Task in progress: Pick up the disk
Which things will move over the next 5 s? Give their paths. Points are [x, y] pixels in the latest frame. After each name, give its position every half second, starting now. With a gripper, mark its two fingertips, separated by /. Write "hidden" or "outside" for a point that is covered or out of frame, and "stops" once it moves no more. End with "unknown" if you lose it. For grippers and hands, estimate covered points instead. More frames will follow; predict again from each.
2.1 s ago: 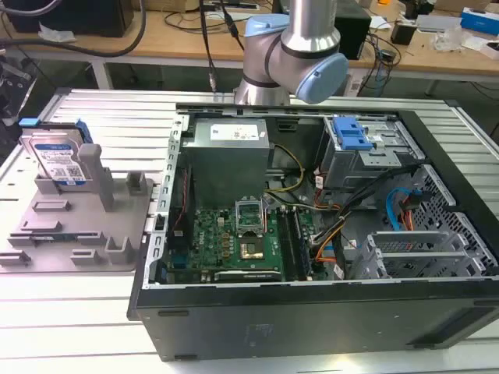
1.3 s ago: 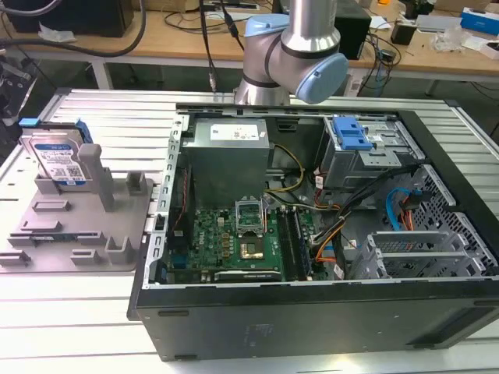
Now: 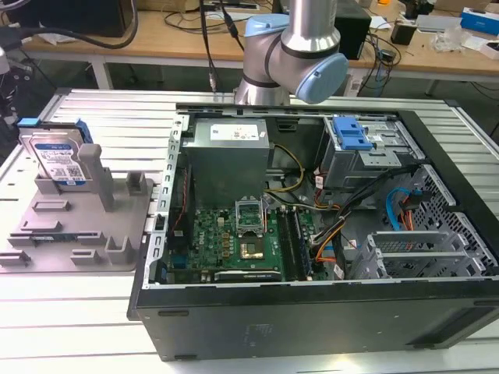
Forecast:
robot gripper: [20, 139]/[0, 150] [21, 137]/[1, 150] [22, 134]/[5, 150] [22, 132]/[9, 148] [23, 130]/[14, 146] [24, 128]/[19, 142] [25, 127]/[20, 140] [27, 124]/[20, 139] [28, 122]/[19, 137] [29, 118]/[19, 135] [30, 115]/[18, 133]

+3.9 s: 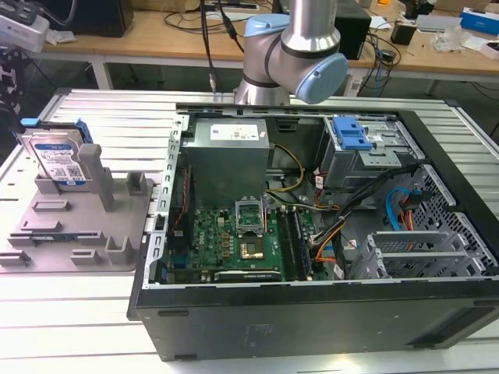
robot gripper: [27, 122]/[20, 137] [29, 119]/[19, 135] [30, 116]/[18, 133] [31, 112]/[17, 132] [32, 109]/[17, 130] [34, 101]/[17, 121] [30, 99]/[13, 120] [26, 100]/[9, 120] stops

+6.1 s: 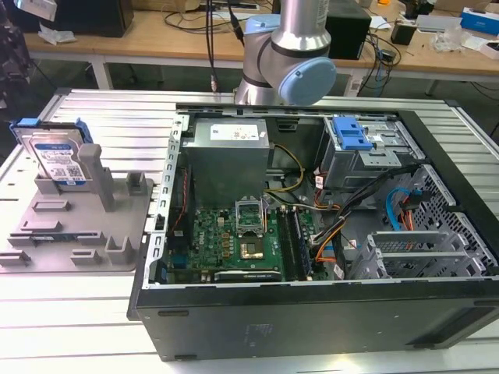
robot gripper: [27, 100]/[11, 122] [29, 104]/[13, 124] [30, 107]/[15, 127] [32, 109]/[17, 130] [33, 111]/[18, 132] [34, 113]/[20, 134] [36, 116]/[22, 137] [38, 118]/[25, 139] [40, 120]/[27, 141] [41, 122]/[29, 143] [43, 124]/[31, 145]

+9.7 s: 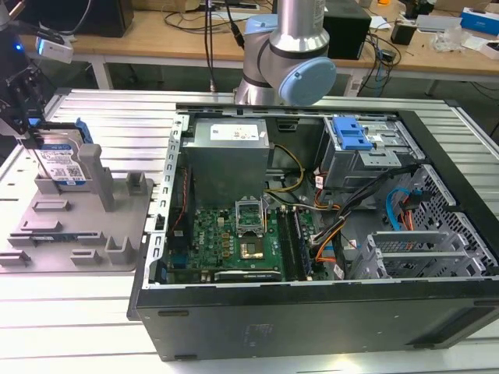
hard disk in blue caddy: [59, 156] [59, 156] [59, 156] [59, 156] [59, 156] [59, 156] [59, 155] [58, 153] [57, 149] [54, 143] [49, 133]
robot gripper: [45, 128]/[35, 149] [45, 128]/[35, 149] [45, 129]/[36, 148] [44, 133]/[37, 147] [43, 135]/[37, 147] [43, 135]/[37, 147] [43, 134]/[36, 147] [42, 133]/[36, 146] [40, 129]/[34, 141] [37, 122]/[30, 134] [31, 109]/[24, 121]

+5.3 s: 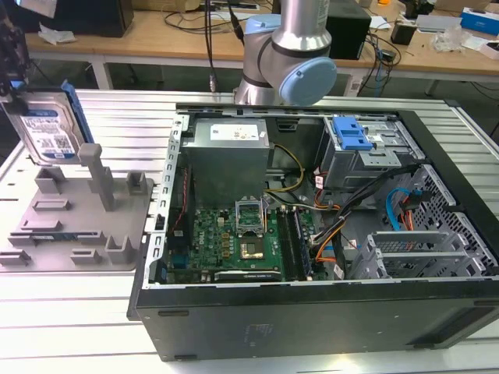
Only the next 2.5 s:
hard disk in blue caddy: [47, 126] [42, 113] [36, 98] [30, 81] [24, 68] [18, 54]
robot gripper: [28, 101]/[20, 114] [21, 87]/[13, 99] [13, 70]/[6, 82] [4, 51]/[0, 63] outside outside

